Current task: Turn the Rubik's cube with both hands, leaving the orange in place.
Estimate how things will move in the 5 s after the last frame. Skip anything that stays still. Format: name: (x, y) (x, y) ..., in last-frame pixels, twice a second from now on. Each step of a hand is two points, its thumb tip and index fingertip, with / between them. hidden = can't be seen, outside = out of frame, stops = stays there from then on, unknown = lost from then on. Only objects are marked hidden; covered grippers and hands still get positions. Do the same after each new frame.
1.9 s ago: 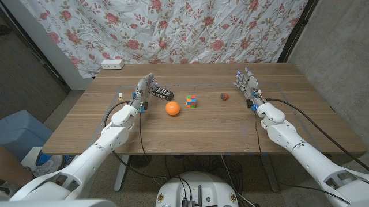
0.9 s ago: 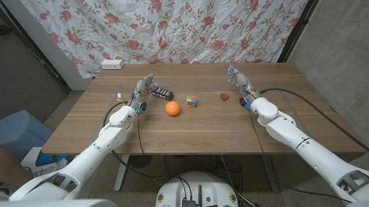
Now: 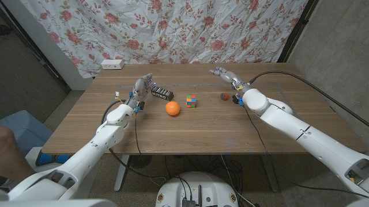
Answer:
right robot hand: (210, 71)/(216, 68) (202, 75)/(210, 67) (194, 78)/(204, 67) (191, 82)/(200, 70) (189, 86)/(197, 73) (188, 91)/(195, 77) (186, 95)/(192, 81) (185, 98)/(190, 84) (186, 100)/(190, 87) stops

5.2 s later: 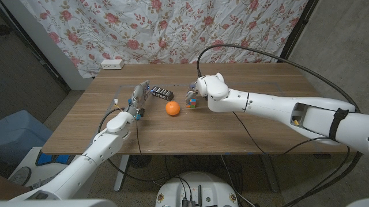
Rubik's cube: (191, 102) (191, 102) (191, 102) (191, 102) (191, 102) (191, 101) (190, 100) (191, 98) (191, 95) (191, 92) (192, 89)
left robot hand: (148, 81)/(150, 85) (149, 81)/(150, 85) (150, 81)/(151, 85) (150, 81)/(152, 85) (150, 80)/(152, 84) (150, 80)/(152, 84) (150, 80)/(152, 84) (150, 79)/(152, 82) (153, 77)/(154, 81) (156, 76)/(157, 79) (161, 74)/(161, 77)
right robot hand: (187, 102)/(190, 90) (187, 102)/(190, 91) (188, 103)/(190, 92) (189, 103)/(191, 93) (191, 101)/(191, 94) (193, 100)/(191, 94) (193, 98)/(190, 93) (193, 96)/(190, 91) (193, 94)/(191, 88) (194, 91)/(192, 85) (195, 88)/(194, 81)

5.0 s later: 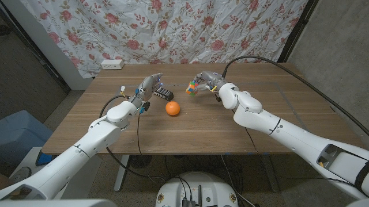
Rubik's cube: (192, 89) (194, 86) (196, 83) (199, 81) (200, 80) stops
left robot hand: (161, 74)/(161, 77) (165, 72)/(164, 74) (169, 69)/(167, 72) (175, 69)/(171, 68) (181, 68)/(176, 64) (185, 69)/(179, 64) (187, 70)/(182, 64) (189, 72)/(185, 66) (191, 74)/(188, 68) (193, 76)/(190, 70) (195, 77)/(194, 72)
right robot hand: (195, 88)/(194, 81) (198, 86)/(197, 78) (200, 84)/(200, 76) (202, 83)/(202, 75) (203, 82)/(204, 74) stops

